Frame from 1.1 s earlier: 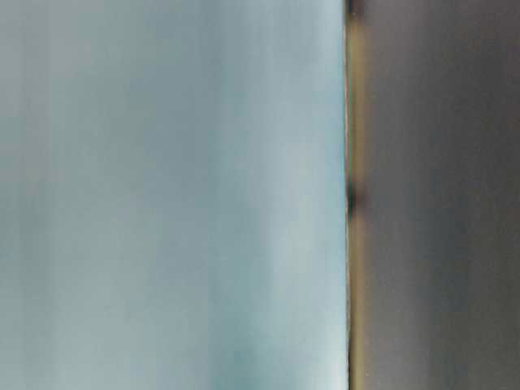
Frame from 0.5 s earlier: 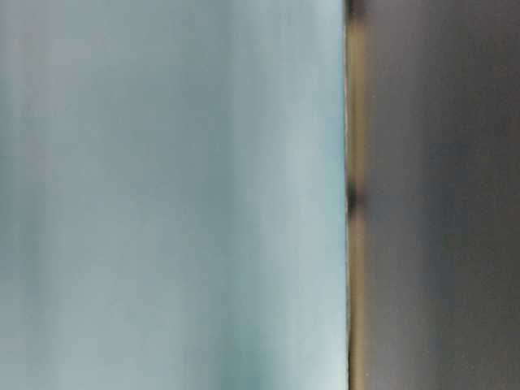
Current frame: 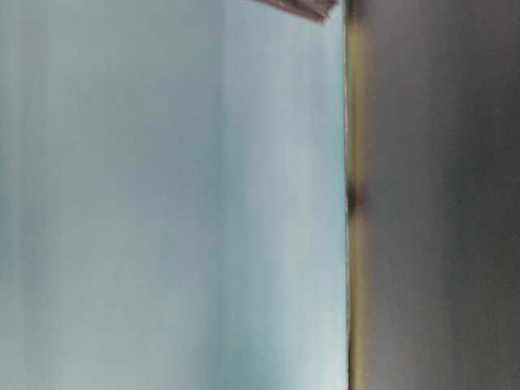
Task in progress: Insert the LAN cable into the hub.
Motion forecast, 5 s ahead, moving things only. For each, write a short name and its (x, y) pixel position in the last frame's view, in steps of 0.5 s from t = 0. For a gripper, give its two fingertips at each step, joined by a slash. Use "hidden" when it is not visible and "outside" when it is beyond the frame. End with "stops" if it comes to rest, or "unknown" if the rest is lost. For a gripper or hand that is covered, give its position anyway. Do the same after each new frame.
grey USB hub: hidden hidden hidden hidden hidden (479, 319) (486, 328) (482, 326) (457, 313) (440, 305) (434, 302)
blue LAN cable: hidden hidden hidden hidden hidden hidden hidden hidden (484, 124) (481, 128) (475, 135)
left gripper: outside (444, 379)/(453, 386) (518, 360)/(518, 370) (518, 347)/(518, 356) (494, 342)/(507, 350) (455, 346)/(489, 354) (462, 358)/(496, 366) (455, 355)/(492, 364) (432, 334)/(470, 346) (417, 320)/(454, 333) (411, 315)/(448, 327)
right gripper: (323, 19)/(336, 4) (336, 41)/(361, 13) (327, 49)/(354, 19) (347, 47)/(380, 14) (416, 72)/(442, 34) (509, 116)/(518, 75) (517, 129)/(518, 102) (518, 129)/(518, 118) (495, 153)/(506, 149) (475, 175)/(494, 171) (467, 186)/(487, 181)

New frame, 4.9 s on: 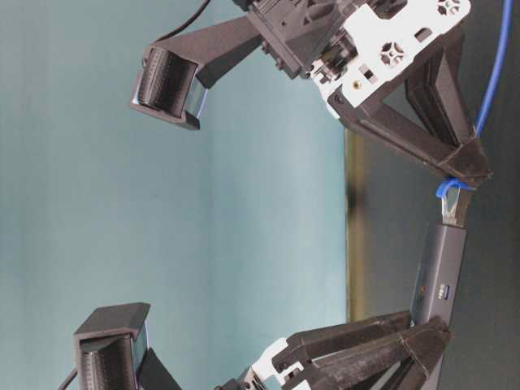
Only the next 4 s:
grey USB hub: (434, 302) (434, 303) (439, 301) (448, 285) (456, 291) (489, 309) hidden hidden hidden
blue LAN cable: (476, 133) (473, 141) (480, 151) (495, 164) (493, 158) (504, 206) hidden hidden hidden
left gripper: (411, 315)/(448, 327) (411, 316)/(449, 327) (416, 314)/(452, 326) (423, 297)/(461, 309) (431, 306)/(468, 318) (453, 321)/(486, 336) (419, 313)/(468, 341) (292, 371)/(306, 380) outside
right gripper: (469, 184)/(488, 179) (464, 193)/(483, 189) (472, 200)/(491, 195) (490, 198)/(511, 190) (487, 200)/(508, 192) (501, 148)/(518, 134) (438, 121)/(486, 113) (297, 84)/(313, 63) (236, 28)/(247, 19)

